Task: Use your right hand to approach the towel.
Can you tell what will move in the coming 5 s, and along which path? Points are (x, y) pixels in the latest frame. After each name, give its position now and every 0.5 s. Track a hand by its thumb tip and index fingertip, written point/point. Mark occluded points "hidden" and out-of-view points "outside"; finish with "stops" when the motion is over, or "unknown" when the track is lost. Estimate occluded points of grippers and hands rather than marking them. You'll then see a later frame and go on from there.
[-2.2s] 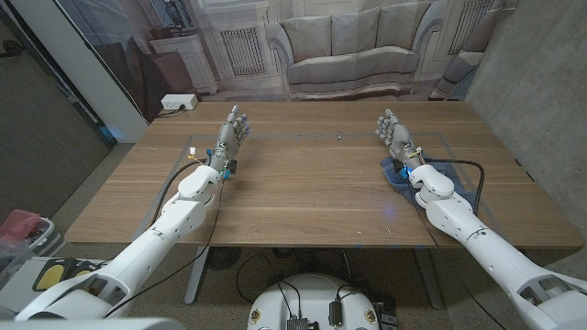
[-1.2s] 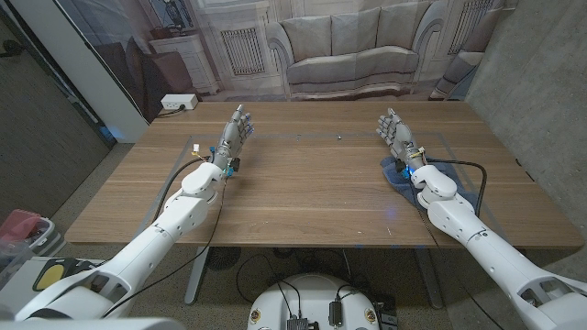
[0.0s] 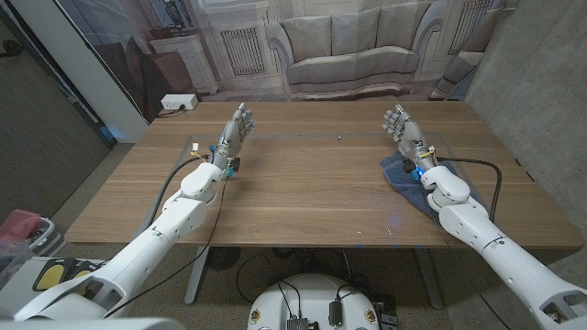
left robot hand: (243, 104)/(249, 112) (245, 105)/(251, 112) (246, 105)/(252, 112) (248, 105)/(255, 111) (250, 105)/(256, 112) (253, 105)/(258, 111) (255, 105)/(261, 111) (255, 105)/(261, 111) (254, 103)/(260, 110) stops
right robot hand: (398, 105)/(388, 113) (402, 105)/(392, 111) (406, 106)/(395, 112) (412, 108)/(400, 113) (416, 110)/(404, 114) (423, 111)/(410, 114) (429, 111)/(415, 114) (433, 112)/(420, 114) (438, 114)/(425, 114) (444, 115)/(431, 115) (449, 116)/(437, 115)

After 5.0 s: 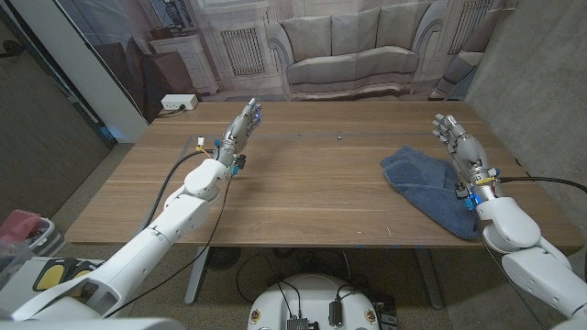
right robot hand: (449, 116)/(437, 115) (448, 118)/(439, 116) (441, 122)/(436, 118) (435, 124)/(434, 120) (431, 126)/(433, 120) (426, 130)/(432, 122) (421, 133)/(429, 124) (415, 137)/(425, 127) (410, 141)/(422, 130) (406, 144)/(419, 133) (404, 147)/(417, 136)

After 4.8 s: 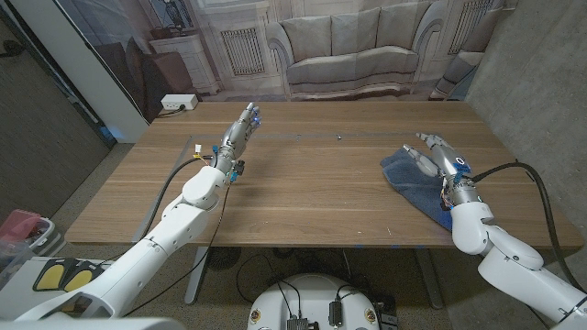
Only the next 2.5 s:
right robot hand: (405, 146)/(417, 135) (404, 148)/(417, 137) (404, 151)/(418, 140) (404, 155)/(418, 145) (404, 158)/(420, 149) (404, 160)/(420, 152)

